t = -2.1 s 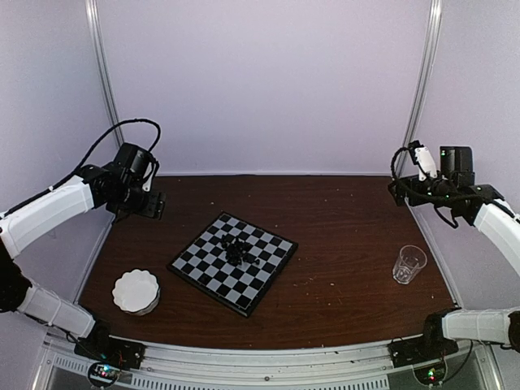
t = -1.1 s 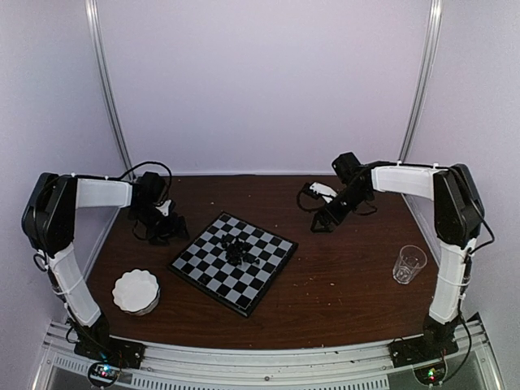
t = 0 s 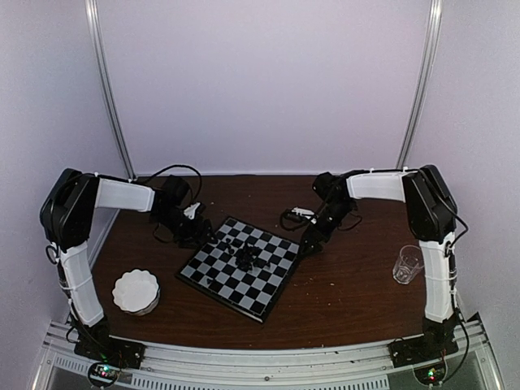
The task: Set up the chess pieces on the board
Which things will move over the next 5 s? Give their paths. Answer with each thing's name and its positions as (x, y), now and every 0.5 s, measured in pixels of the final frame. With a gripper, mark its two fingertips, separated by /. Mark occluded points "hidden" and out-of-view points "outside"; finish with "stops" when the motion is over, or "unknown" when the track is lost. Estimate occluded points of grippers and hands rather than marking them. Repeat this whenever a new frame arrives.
chessboard: (241, 267) (252, 280) (254, 284) (254, 284) (258, 282) (266, 271) (271, 260) stops
black chess piece: (230, 251) (240, 262) (246, 266) (249, 267) (252, 265) (253, 252) (253, 243) stops
black chess piece: (211, 281) (218, 288) (220, 297) (230, 298) (232, 289) (235, 275) (240, 256) (240, 247) stops
black chess piece: (246, 247) (257, 258) (261, 262) (261, 262) (263, 260) (271, 252) (278, 239) stops
left gripper: (210, 245)/(216, 240) (222, 252)/(228, 246) (207, 247)/(212, 242) (189, 281)/(194, 275) (196, 291)/(200, 284) (209, 279)/(213, 272) (219, 265)/(222, 259) (219, 263)/(222, 258) (225, 239)/(230, 236) (229, 227)/(236, 226) (229, 238)/(238, 237)
right gripper: (301, 258)/(297, 254) (314, 272)/(311, 269) (320, 278)/(317, 275) (320, 279)/(317, 275) (322, 279)/(319, 276) (326, 282)/(322, 278) (328, 283)/(325, 279) (331, 276)/(328, 272) (342, 248)/(338, 245) stops

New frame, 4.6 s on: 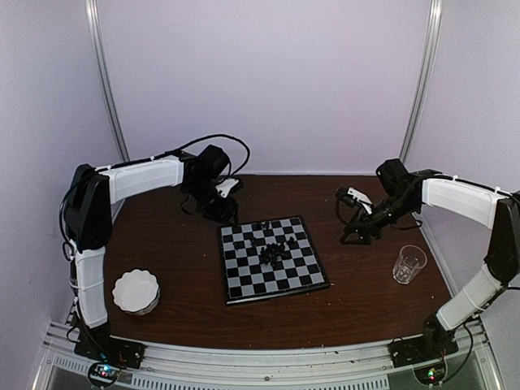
black chess piece: (253, 242) (251, 243) (249, 243) (246, 248) (243, 254) (243, 254) (242, 253) (243, 251) (256, 244) (268, 237) (278, 231)
black chess piece: (238, 245) (237, 249) (236, 252) (238, 256) (242, 252) stops
left gripper: (230, 225)/(237, 225) (229, 240)/(238, 238) (228, 255)/(239, 252) (234, 258)/(246, 249) (239, 258)/(246, 253) (238, 256)/(245, 252) (237, 256)/(243, 251) (238, 255)/(244, 250) (251, 247)/(256, 243) (264, 239)/(267, 236) (275, 234)/(277, 230)
right gripper: (343, 245)/(340, 241) (341, 247)/(338, 244) (339, 250)/(336, 247) (339, 252)/(335, 249) (338, 253)/(335, 250) (338, 255)/(335, 251) (338, 255)/(335, 252) (336, 254)/(334, 251) (326, 243)/(323, 238) (315, 232)/(312, 225) (298, 228)/(296, 221)

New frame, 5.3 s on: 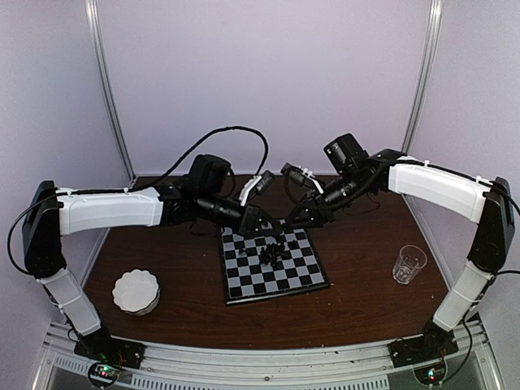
black chess piece: (282, 227) (282, 228) (281, 228) (281, 229) (284, 234) (297, 244) (309, 256) (312, 262) (313, 267) stops
left gripper: (279, 232)/(281, 227) (278, 232)/(281, 227) (278, 232)/(281, 227) (277, 236)/(280, 227) (275, 243)/(282, 234) (260, 230)/(265, 224) (245, 210)/(248, 206) (242, 213)/(245, 209) (240, 215)/(244, 211) (240, 216)/(243, 212) (239, 243)/(244, 240)
right gripper: (285, 230)/(284, 223) (285, 230)/(283, 224) (284, 229)/(282, 225) (284, 230)/(282, 227) (287, 234)/(284, 231) (300, 244)/(296, 241) (311, 256)/(307, 253) (314, 261)/(310, 259) (315, 265)/(310, 263) (315, 266)/(308, 264) (319, 255)/(314, 251)

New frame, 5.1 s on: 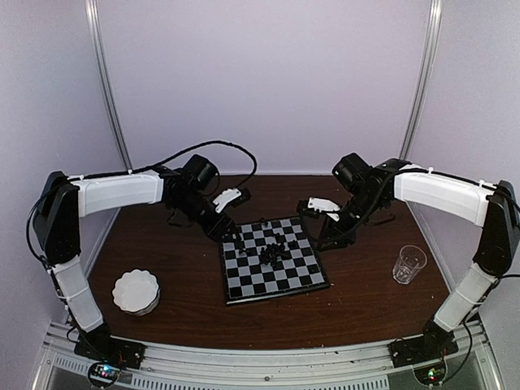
black chess piece: (242, 252) (243, 250) (248, 237) (259, 223) (262, 222) (263, 223) (257, 228) (250, 232) (249, 233) (243, 241) (240, 247)
left gripper: (239, 250)/(245, 248) (239, 250)/(246, 247) (244, 239)/(251, 235) (255, 225)/(261, 222) (259, 223)/(264, 221) (260, 223)/(266, 221) (254, 229)/(260, 227) (247, 232)/(253, 230) (245, 233)/(253, 230) (240, 242)/(247, 239) (237, 248)/(244, 245)

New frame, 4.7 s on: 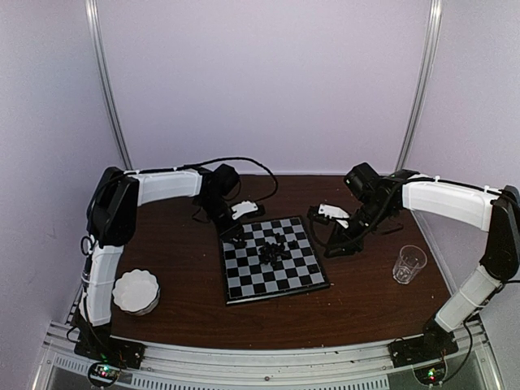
black chess piece: (241, 245) (240, 249) (253, 230) (265, 214) (271, 219) (273, 221) (279, 229) (300, 247) (318, 264) (321, 273) (319, 275)
left gripper: (237, 246)/(245, 243) (236, 250)/(243, 247) (249, 234)/(254, 230) (261, 219)/(263, 214) (267, 222)/(269, 219) (268, 225)/(271, 220) (261, 230)/(269, 223) (252, 225)/(262, 219) (249, 214)/(254, 209) (246, 211)/(250, 206) (246, 211)/(250, 206)
right gripper: (327, 258)/(323, 254) (327, 258)/(323, 254) (315, 234)/(312, 230) (301, 212)/(297, 208) (281, 218)/(278, 213) (276, 220)/(273, 217) (282, 227)/(279, 224) (303, 245)/(300, 243) (321, 263)/(317, 261) (324, 273)/(320, 271) (322, 275)/(318, 273)

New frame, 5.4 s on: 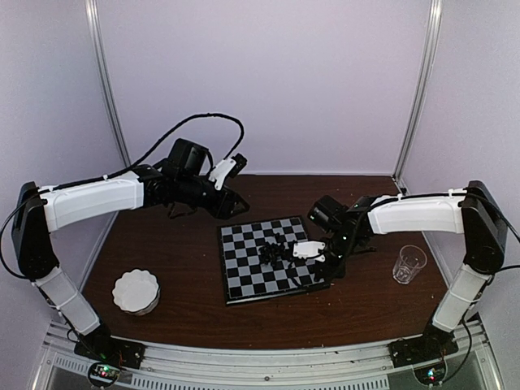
black chess piece: (279, 238) (279, 238) (279, 238) (279, 238) (279, 238) (279, 238) (280, 237) (288, 240) (298, 256) (296, 275) (293, 282)
right gripper: (321, 277)/(316, 275) (322, 277)/(315, 274) (318, 267)/(311, 264) (300, 249)/(294, 245) (283, 245)/(276, 239) (283, 242)/(277, 237) (284, 238)/(279, 235) (292, 239)/(288, 237) (301, 255)/(297, 253) (299, 274)/(295, 272) (297, 281)/(292, 279)

